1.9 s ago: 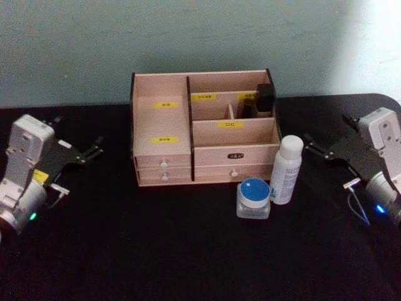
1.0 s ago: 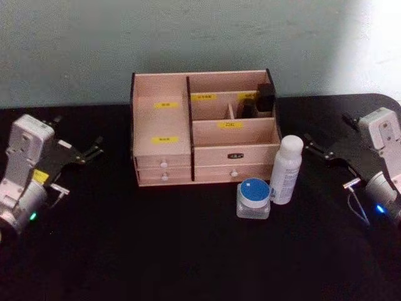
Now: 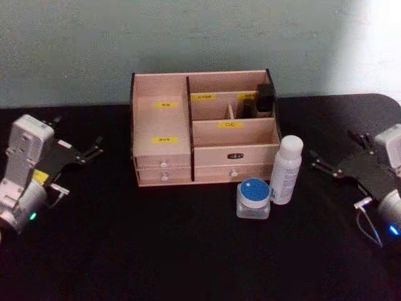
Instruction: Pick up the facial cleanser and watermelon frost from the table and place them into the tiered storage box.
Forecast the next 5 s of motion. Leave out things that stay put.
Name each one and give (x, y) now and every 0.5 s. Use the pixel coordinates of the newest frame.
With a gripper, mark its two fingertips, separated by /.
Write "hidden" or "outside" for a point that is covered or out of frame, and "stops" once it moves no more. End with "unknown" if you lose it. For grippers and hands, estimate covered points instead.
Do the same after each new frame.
white cylindrical bottle: (286, 170) (286, 170) (286, 170) (286, 170) (286, 170) (288, 169) (287, 159) (283, 136) (279, 113) (258, 93) (233, 75)
robot's right gripper: (315, 152)/(352, 131) (307, 184)/(342, 161) (285, 181)/(319, 161) (273, 172)/(306, 153) (271, 168)/(304, 150) (274, 166)/(301, 152) (278, 164)/(297, 153) (286, 149)/(306, 137) (275, 110)/(295, 97) (243, 86)/(262, 74) (222, 70)/(240, 59)

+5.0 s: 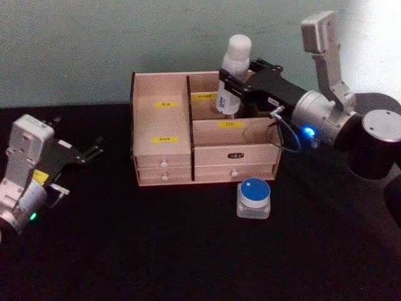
white cylindrical bottle: (234, 75) (223, 76) (222, 85) (220, 94) (220, 100) (219, 101) (215, 103) stops
robot's right gripper: (224, 71)/(242, 59) (213, 71)/(231, 60) (210, 79)/(227, 68) (211, 90)/(227, 80) (210, 96)/(227, 85) (207, 98)/(230, 83) (205, 100)/(233, 82) (210, 97)/(238, 78) (227, 132)/(254, 110) (243, 174)/(268, 147) (250, 202)/(273, 174)

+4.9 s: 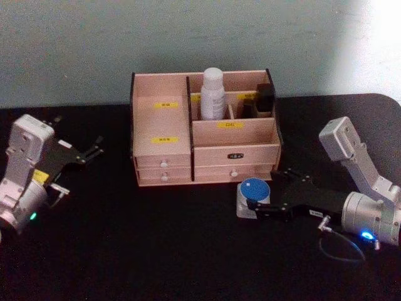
clear jar with blue lid: (254, 199) (254, 199) (254, 199) (254, 199) (253, 198) (253, 197) (251, 194) (229, 163) (200, 133) (179, 120) (167, 116)
robot's right gripper: (250, 200)/(273, 172) (249, 207)/(272, 179) (248, 204)/(271, 177) (243, 203)/(266, 177) (243, 203)/(266, 177) (246, 199)/(263, 181) (245, 196)/(261, 176) (225, 165)/(241, 144) (194, 135)/(210, 113) (167, 117)/(182, 97) (158, 117)/(173, 98)

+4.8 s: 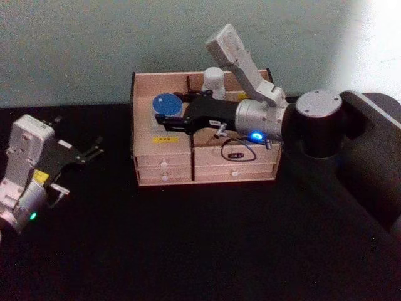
robot's right gripper: (159, 115)/(175, 96) (158, 120)/(173, 102) (156, 121)/(175, 99) (155, 123)/(177, 97) (165, 86)/(191, 60) (234, 58)/(268, 39) (296, 81)/(335, 70) (300, 115)/(338, 107) (300, 120)/(337, 113) stops

